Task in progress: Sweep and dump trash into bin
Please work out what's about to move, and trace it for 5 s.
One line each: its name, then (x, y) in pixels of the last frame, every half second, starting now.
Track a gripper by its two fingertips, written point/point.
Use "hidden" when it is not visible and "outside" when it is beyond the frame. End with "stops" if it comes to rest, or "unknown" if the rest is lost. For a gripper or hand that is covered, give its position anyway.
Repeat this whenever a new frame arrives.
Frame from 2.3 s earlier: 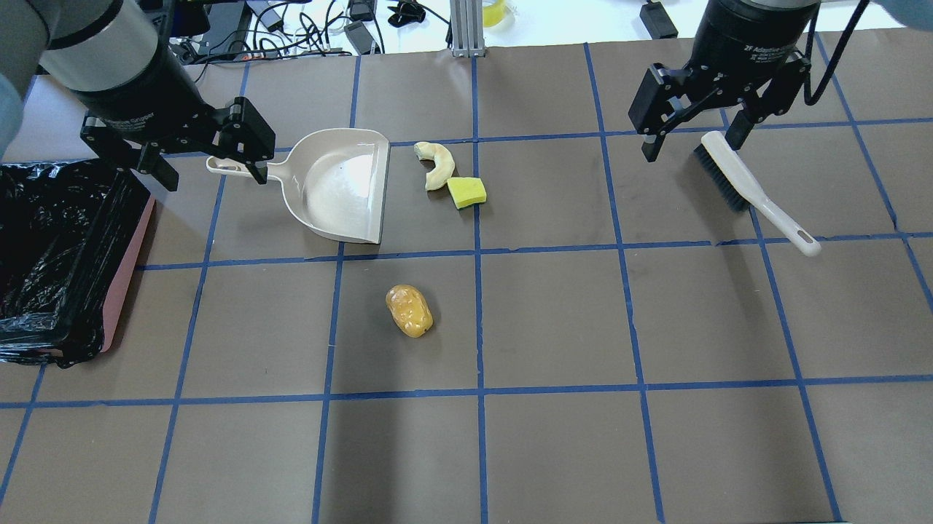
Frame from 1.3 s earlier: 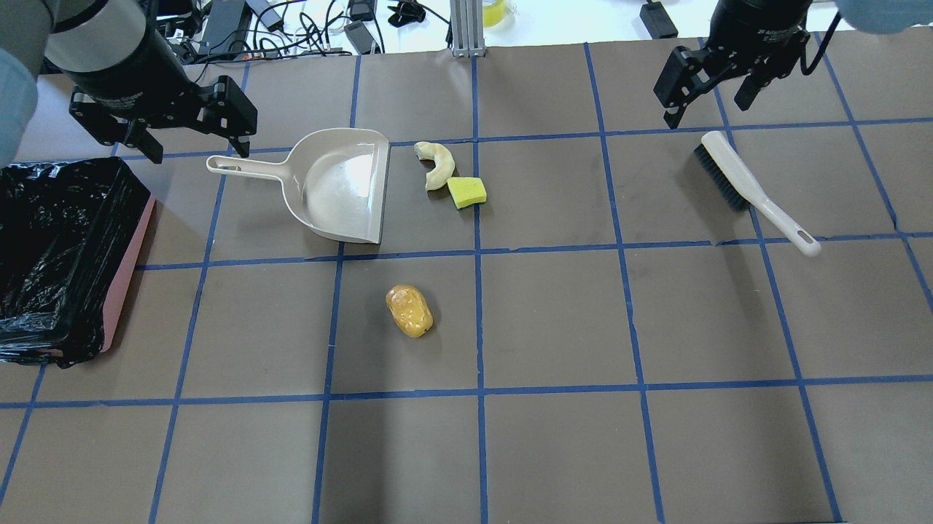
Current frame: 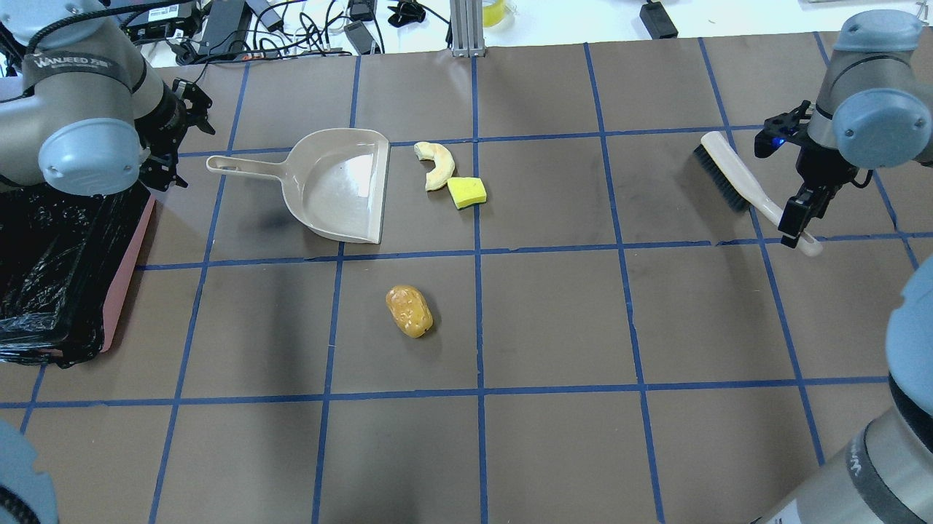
beige dustpan: (327, 182) (327, 182) (327, 182) (327, 182) (327, 182) (330, 175) (336, 171) (345, 171) (350, 167) (349, 165) (340, 164)
white hand brush with black bristles: (748, 185) (748, 185) (748, 185) (738, 194) (738, 189) (703, 172) (653, 171) (570, 200) (481, 206) (456, 211) (451, 205)
robot's left gripper: (182, 183)/(208, 135) (210, 175)/(224, 130) (231, 182)/(240, 137) (244, 184)/(252, 140) (250, 183)/(256, 150) (261, 172)/(264, 155) (261, 164)/(264, 148) (273, 167)/(275, 151) (280, 173)/(281, 157) (279, 171)/(280, 155) (266, 163)/(268, 148)
robot's right gripper: (787, 245)/(814, 217) (786, 252)/(811, 228) (787, 253)/(808, 234) (796, 244)/(807, 235) (799, 237)/(810, 229) (774, 216)/(788, 209) (670, 229)/(687, 225) (564, 261)/(582, 261) (471, 269)/(488, 273) (437, 276)/(453, 280) (434, 269)/(450, 273)

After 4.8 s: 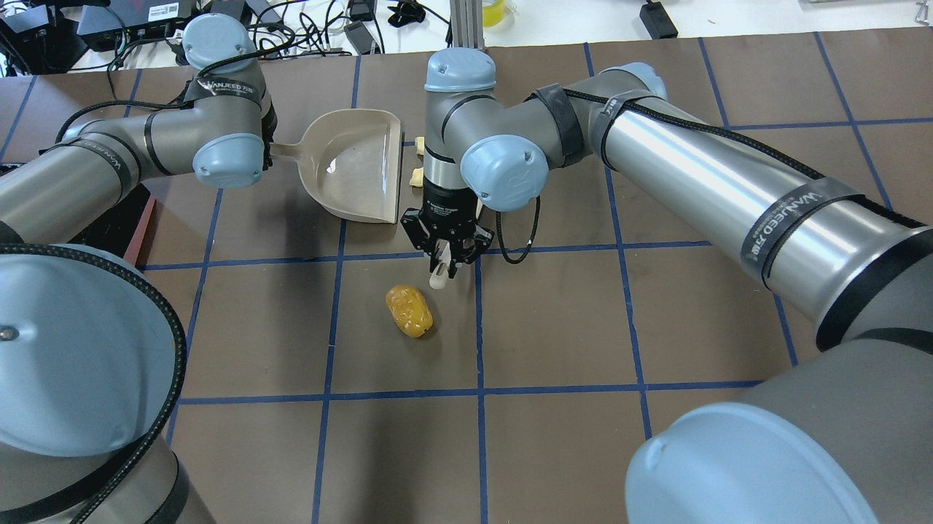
beige dustpan: (340, 163) (340, 166) (341, 165) (342, 164) (344, 163) (344, 162) (345, 166) (344, 172) (334, 192) (321, 235) (321, 285)
white hand brush with black bristles: (452, 207) (448, 200) (434, 187) (409, 177) (373, 173) (376, 169) (440, 164) (509, 174) (532, 257) (506, 339) (451, 377)
curved pale croissant: (430, 162) (426, 162) (410, 154) (384, 147) (348, 144) (350, 143) (353, 145) (354, 148) (346, 166) (334, 206) (337, 255)
yellow-green sponge piece: hidden hidden hidden (382, 161) (340, 159) hidden hidden (360, 164) (352, 182) (341, 222) (344, 271)
robot's left gripper: (268, 164)/(269, 148) (267, 165)/(269, 149) (267, 164)/(269, 149) (268, 162)/(270, 145) (270, 162)/(272, 146) (270, 160)/(272, 144) (270, 159)/(272, 143) (270, 169)/(272, 152) (254, 180)/(257, 163) (238, 223)/(242, 206) (242, 277)/(248, 259)
robot's right gripper: (435, 271)/(450, 275) (431, 263)/(446, 268) (414, 248)/(429, 253) (381, 237)/(397, 241) (340, 231)/(356, 236) (356, 230)/(372, 234) (413, 222)/(430, 225) (502, 242)/(522, 243) (537, 339)/(558, 341) (509, 411)/(530, 413) (450, 447)/(471, 450)

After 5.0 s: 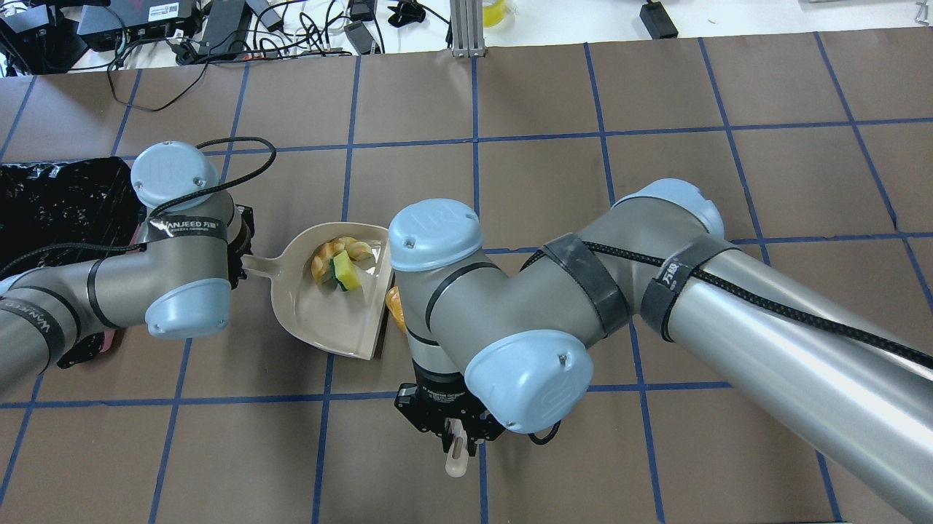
beige dustpan: (321, 285) (321, 288) (322, 282) (322, 280) (325, 279) (330, 277) (331, 272) (331, 261) (325, 224) (238, 157) (113, 162)
white hand brush with black bristles: (452, 377) (442, 373) (428, 365) (413, 354) (386, 331) (355, 301) (373, 280) (450, 244) (595, 192) (707, 161) (761, 152)
curved pale croissant: (337, 255) (337, 259) (337, 253) (337, 251) (335, 252) (332, 252) (334, 248) (336, 238) (331, 204) (249, 136) (129, 137)
yellow-green sponge piece: (344, 271) (345, 273) (345, 267) (345, 265) (336, 268) (323, 274) (321, 269) (323, 259) (314, 225) (224, 157) (96, 160)
orange-brown potato: (410, 310) hidden hidden hidden hidden hidden hidden (344, 272) (338, 238) (249, 172) (116, 182)
robot's left gripper: (243, 275)/(248, 257) (243, 291)/(246, 273) (246, 290)/(248, 272) (246, 289)/(248, 271) (246, 287)/(248, 269) (252, 284)/(254, 266) (252, 275)/(254, 256) (252, 272)/(254, 253) (252, 247)/(253, 228) (150, 174)/(151, 154) (19, 175)/(22, 154)
robot's right gripper: (451, 446)/(472, 449) (438, 445)/(458, 449) (415, 438)/(434, 443) (397, 426)/(415, 432) (372, 404)/(389, 411) (320, 361)/(337, 367) (350, 353)/(368, 356) (440, 312)/(459, 314) (589, 259)/(609, 260) (728, 223)/(746, 222) (777, 213)/(794, 212)

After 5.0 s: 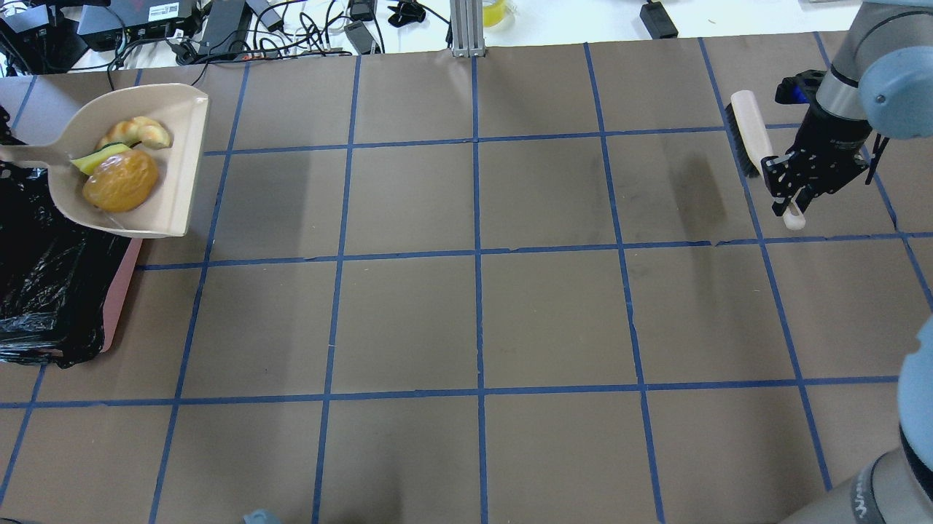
beige dustpan: (118, 160) (33, 193) (8, 210) (6, 189) (6, 164) (4, 157) (10, 150) (30, 127) (51, 103) (94, 87) (228, 101)
white hand brush with black bristles: (761, 151) (760, 164) (756, 172) (753, 177) stops
curved pale croissant: (134, 135) (42, 162) (5, 179) (3, 169) (6, 183) hidden hidden hidden hidden hidden hidden
yellow-green sponge piece: (101, 159) (19, 179) hidden hidden hidden (22, 308) (10, 316) stops
orange-brown potato: (121, 180) (31, 207) hidden hidden (21, 256) (60, 297) stops
robot's left gripper: (25, 174)/(27, 153) outside outside outside outside outside outside outside outside outside (131, 80)/(137, 59)
robot's right gripper: (776, 213)/(793, 212) (775, 223)/(792, 223) (768, 230)/(784, 231) (766, 233)/(782, 233) (753, 225)/(804, 227) (770, 192)/(830, 192) (794, 142)/(867, 140) (709, 113)/(793, 114) (649, 124)/(734, 125) (630, 120)/(711, 120) (630, 123)/(709, 122)

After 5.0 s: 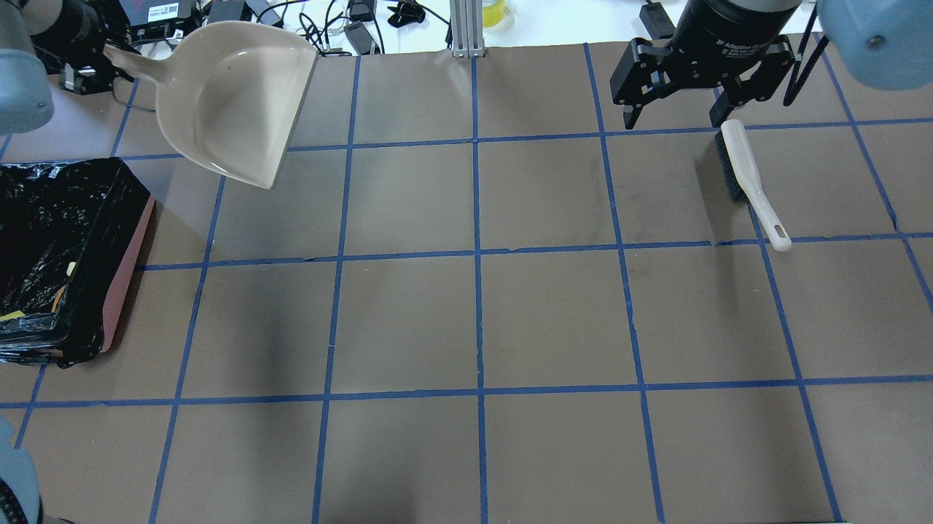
beige dustpan: (224, 99) (286, 142) (314, 156) (322, 164) (324, 168) (327, 173) (328, 179) stops
robot's left gripper: (126, 76)/(132, 55) (207, 144)/(210, 126) (245, 164)/(247, 148) (250, 171)/(252, 155) (253, 172)/(255, 157) (256, 179)/(258, 163) (256, 185)/(259, 170) (253, 184)/(255, 165) (245, 177)/(250, 149) (207, 135)/(231, 104) (201, 112)/(246, 84)
robot's right gripper: (630, 123)/(709, 122) (634, 121)/(715, 120) (634, 138)/(713, 137) (633, 146)/(712, 145) stops

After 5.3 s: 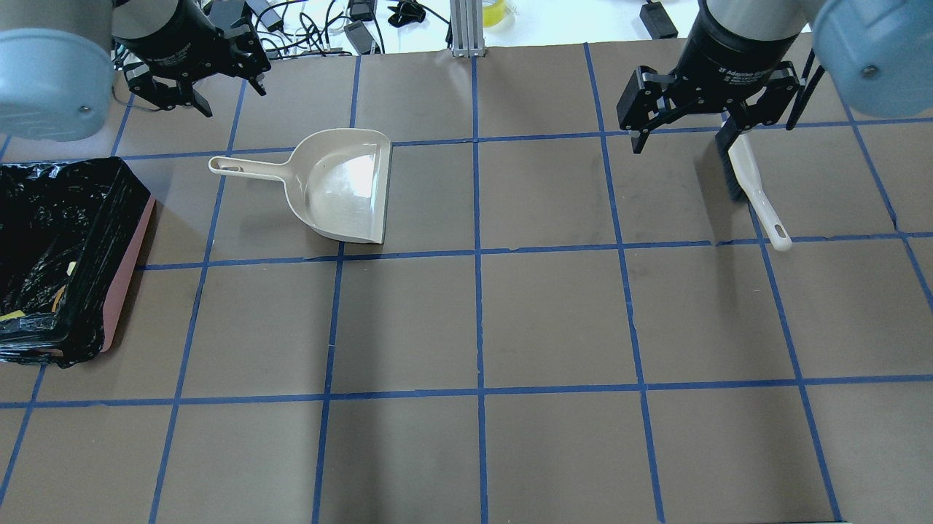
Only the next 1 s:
robot's left gripper: (211, 112)/(261, 91) (201, 165)/(274, 149) (208, 185)/(283, 176)

